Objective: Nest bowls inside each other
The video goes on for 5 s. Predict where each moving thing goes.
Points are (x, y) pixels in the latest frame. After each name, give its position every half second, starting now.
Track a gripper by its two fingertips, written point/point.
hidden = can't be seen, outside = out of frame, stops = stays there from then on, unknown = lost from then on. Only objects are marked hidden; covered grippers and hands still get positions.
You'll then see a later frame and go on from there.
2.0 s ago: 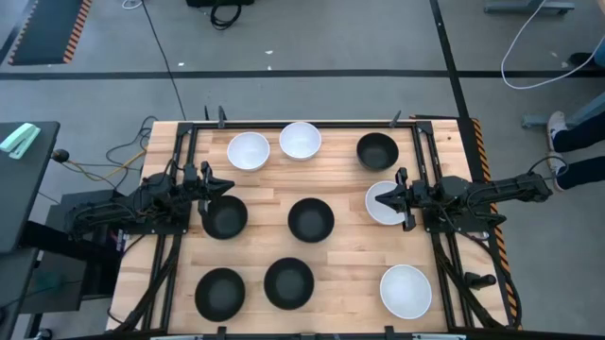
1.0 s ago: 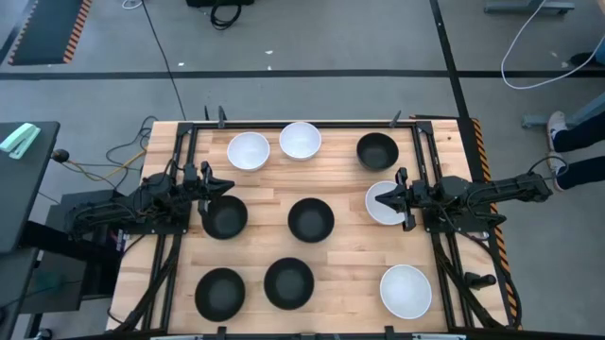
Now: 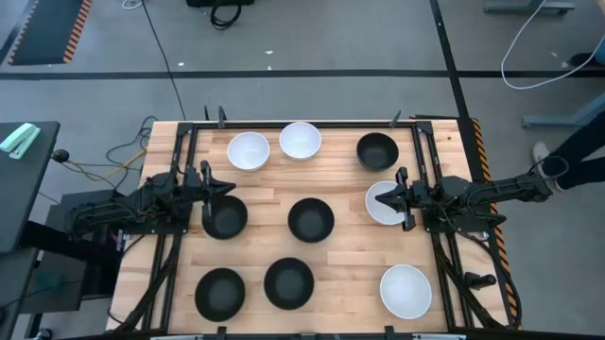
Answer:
robot's left gripper: (236, 185)/(237, 186) (238, 185)/(238, 185) (241, 170)/(242, 172) (242, 156)/(243, 158) (249, 156)/(250, 159) (255, 163)/(256, 167) (258, 169)/(259, 173) stops
robot's right gripper: (375, 198)/(375, 197) (375, 183)/(375, 182) (360, 176)/(361, 174) (352, 181)/(353, 177) (353, 175)/(355, 172) (361, 152)/(363, 149) (370, 156)/(374, 153) (369, 161)/(373, 158) (367, 168)/(370, 165) (365, 171)/(369, 168) (362, 166)/(363, 166)

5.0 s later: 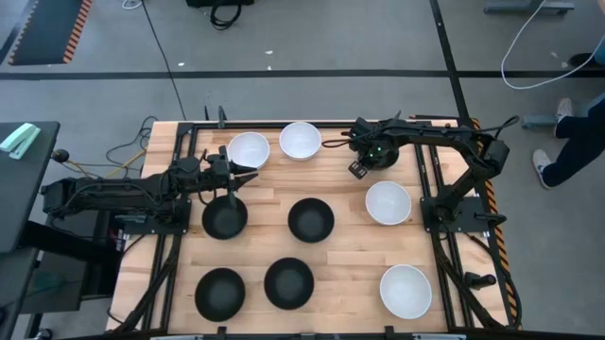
small black bowl: (378, 151) (369, 147) (365, 151) (370, 169) (385, 191) (389, 203) (386, 203) stops
robot's right gripper: (362, 166)/(363, 166) (361, 162)/(361, 162) (350, 166)/(350, 166) (364, 190)/(365, 190) (375, 215)/(376, 215) (376, 224)/(376, 224) (372, 221)/(372, 221) (369, 220)/(373, 216) (369, 218)/(373, 213) (379, 220)/(384, 215) (393, 247)/(398, 242)

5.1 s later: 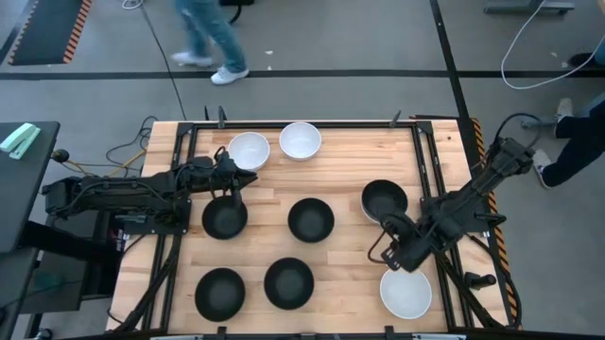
wide white bowl: (406, 292) (406, 292) (406, 291) (406, 291) (397, 284) (388, 262) (380, 225) (379, 196) (384, 194) (387, 197) (383, 201)
robot's left gripper: (257, 174)/(258, 177) (257, 174)/(258, 177) (257, 173)/(259, 177) (258, 175)/(259, 179) (258, 175)/(259, 179) (258, 175)/(259, 179) (257, 173)/(259, 177) (247, 151)/(249, 155) stops
robot's right gripper: (394, 251)/(400, 246) (403, 269)/(409, 264) (416, 270)/(422, 266) (410, 276)/(416, 273) (410, 272)/(410, 271) (404, 246)/(404, 246) (394, 203)/(394, 203) (398, 171)/(399, 171) (406, 182)/(406, 182) (402, 186)/(402, 186) (400, 198)/(400, 197)

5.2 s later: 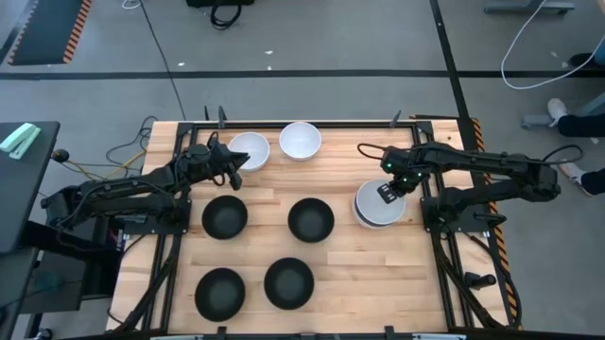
robot's right gripper: (393, 194)/(393, 194) (393, 186)/(393, 186) (392, 191)/(393, 191) (392, 193)/(392, 193) (391, 193)/(391, 193) (389, 194)/(394, 192) (386, 189)/(391, 187) (389, 187)/(393, 185) (390, 187)/(392, 186) (388, 187)/(394, 184) (389, 179)/(396, 175)

